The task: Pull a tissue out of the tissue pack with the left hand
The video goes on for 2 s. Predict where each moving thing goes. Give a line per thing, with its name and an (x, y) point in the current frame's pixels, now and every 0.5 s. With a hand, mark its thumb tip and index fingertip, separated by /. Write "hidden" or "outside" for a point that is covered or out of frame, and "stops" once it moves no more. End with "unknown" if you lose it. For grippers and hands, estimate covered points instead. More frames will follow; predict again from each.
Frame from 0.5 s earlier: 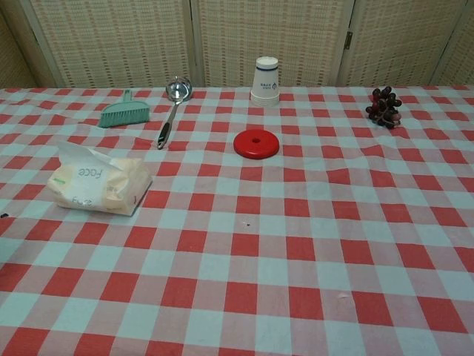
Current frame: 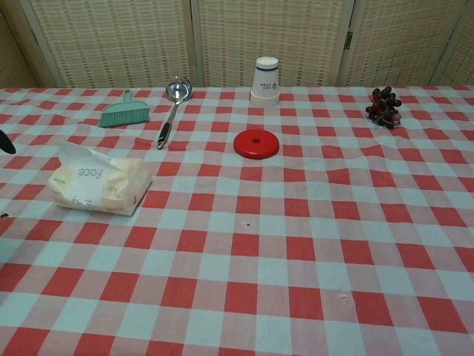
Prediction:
white tissue: (86, 155) (86, 155) (90, 156) (94, 151) (107, 125)
left robot hand: (0, 191)/(13, 151) (80, 179)/(104, 148) (99, 170)/(115, 151) (91, 144)/(99, 133) (115, 102)/(123, 86)

